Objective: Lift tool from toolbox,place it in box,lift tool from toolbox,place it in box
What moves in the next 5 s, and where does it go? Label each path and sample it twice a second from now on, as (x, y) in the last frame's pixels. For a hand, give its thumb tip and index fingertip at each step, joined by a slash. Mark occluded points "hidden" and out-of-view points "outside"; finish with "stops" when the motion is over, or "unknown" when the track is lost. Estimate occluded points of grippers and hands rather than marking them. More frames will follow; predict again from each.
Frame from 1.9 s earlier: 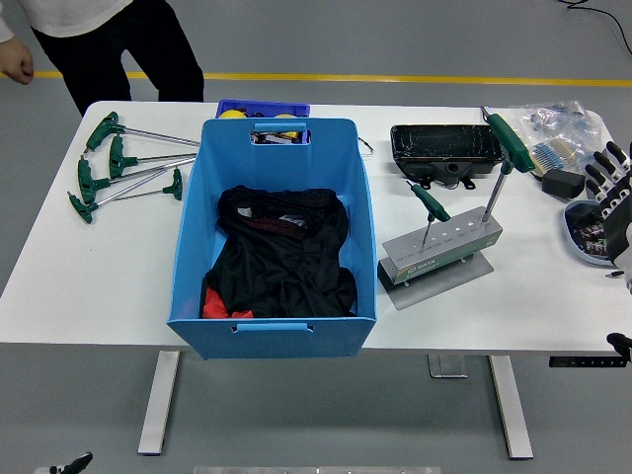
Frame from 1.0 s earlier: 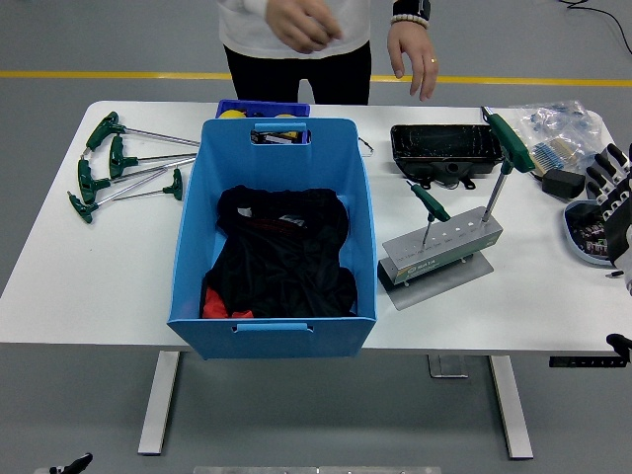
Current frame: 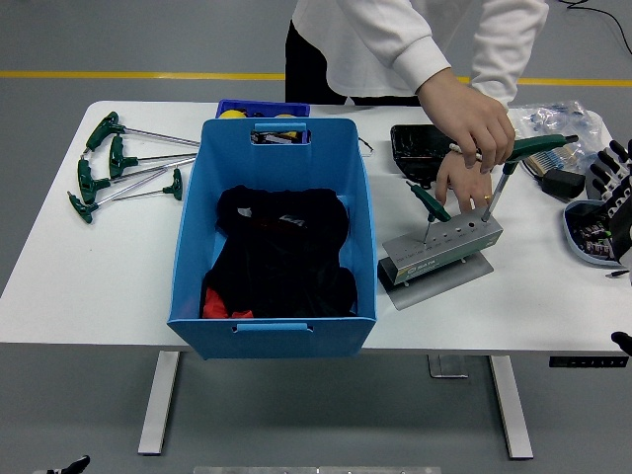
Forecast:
large green T-handle hex key: (510, 170) (512, 170) (512, 170) (512, 170) (512, 170) (512, 170) (512, 170) (514, 171) (515, 172) (514, 171) (521, 160)
right robot hand: (612, 336)/(611, 142) (630, 222)/(630, 95) (517, 156)/(538, 63) (503, 178)/(504, 97) (491, 192)/(483, 127) (488, 190)/(488, 135) (493, 196)/(510, 144) (497, 196)/(519, 166) (497, 195)/(522, 171) (497, 190)/(526, 171) (503, 173)/(536, 156)
left robot hand: (89, 458)/(42, 472) (90, 456)/(43, 472) (92, 453)/(45, 472) (93, 451)/(47, 472) stops
human hand on the left: (497, 146)/(503, 162) (428, 95)/(431, 109) (288, 41)/(280, 50) stops

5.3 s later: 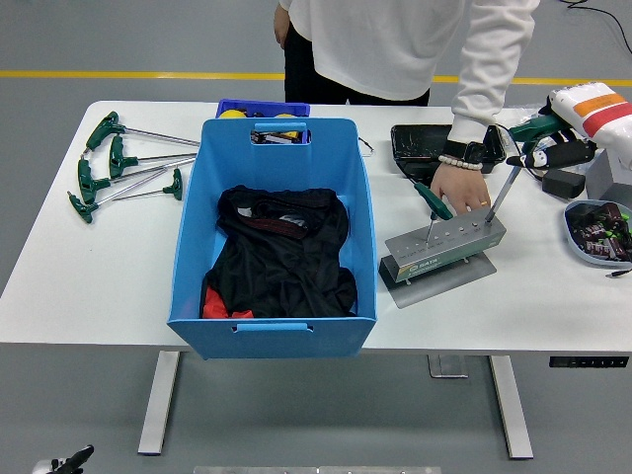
large green T-handle hex key: (526, 151) (538, 121) (531, 74) (452, 104) (375, 166) (331, 212) (320, 232) (305, 240) stops
right robot hand: (507, 161)/(542, 144) (519, 118)/(564, 102) (513, 68)/(563, 57) (431, 93)/(483, 84) (351, 159)/(398, 145) (305, 209)/(345, 192) (296, 230)/(326, 207) (286, 259)/(286, 202) (280, 244)/(265, 173) (313, 225)/(310, 173) (345, 226)/(361, 194)
human hand on the right: (434, 205)/(462, 218) (434, 205)/(464, 218) (416, 193)/(442, 217) (400, 207)/(423, 226) (394, 224)/(417, 233) (395, 231)/(414, 235) stops

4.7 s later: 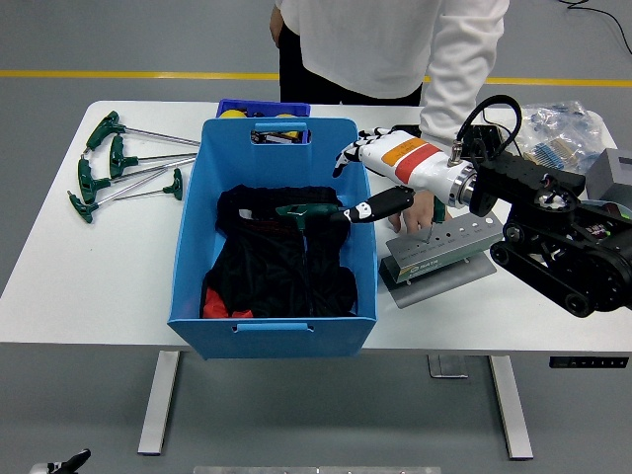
small green T-handle hex key: (433, 214) (433, 214) (433, 214) (430, 216) (431, 216) (441, 214) (450, 211) (452, 198) (453, 170) (410, 130) (340, 153)
grey metal tool stand: (442, 255) (442, 255) (442, 255) (442, 255) (444, 254) (449, 253) (457, 252) (457, 252) (456, 253) (443, 252) (439, 252)
right robot hand: (330, 217)/(334, 175) (354, 232)/(379, 207) (381, 246)/(409, 223) (392, 247)/(421, 221) (400, 247)/(430, 219) (408, 245)/(440, 217) (414, 237)/(448, 210) (411, 221)/(448, 194) (409, 188)/(448, 161) (363, 154)/(403, 119) (296, 180)/(327, 134)
human hand on the left: (282, 39)/(278, 48) (282, 39)/(278, 48) (282, 39)/(278, 48) (282, 39)/(278, 48) (282, 39)/(278, 49) (282, 40)/(278, 49) (281, 40)/(278, 49) (281, 41)/(277, 50) (281, 41)/(277, 50) (283, 41)/(279, 50) (278, 27)/(274, 35)
human hand on the right: (396, 231)/(414, 235) (396, 231)/(414, 235) (396, 231)/(414, 235) (397, 230)/(414, 235) (398, 230)/(416, 234) (403, 229)/(420, 233) (410, 229)/(428, 233) (409, 227)/(427, 232) (408, 225)/(426, 231) (396, 218)/(413, 227) (396, 170)/(415, 181)

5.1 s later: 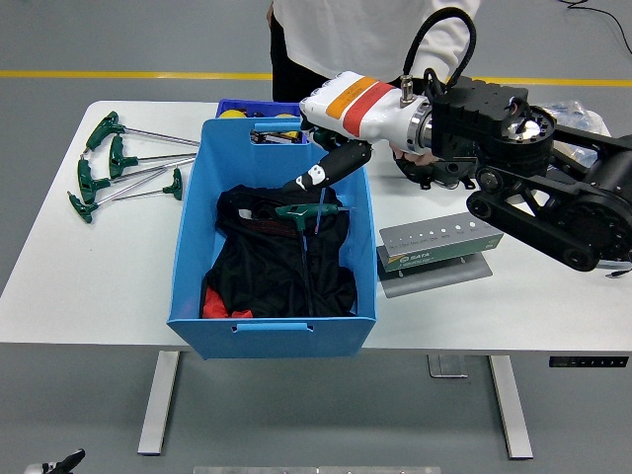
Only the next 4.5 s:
small green T-handle hex key: (326, 161) (334, 275) (316, 306) stops
right robot hand: (282, 189)/(311, 140) (275, 213)/(272, 153) (315, 153)/(306, 81) (455, 71)/(459, 16) (608, 104)/(585, 31) (625, 202)/(614, 84) (630, 278)/(625, 121) (630, 317)/(629, 138) (630, 327)/(628, 147) (630, 329)/(627, 148)
left robot hand: (84, 452)/(38, 472) (83, 457)/(37, 472) stops
human hand on the left: (276, 24)/(273, 32) (211, 22)/(204, 28) (132, 15)/(129, 25) outside outside outside outside outside outside outside
human hand on the right: (397, 158)/(417, 170) (320, 61)/(331, 63) (260, 46)/(270, 43) outside outside outside outside outside outside outside

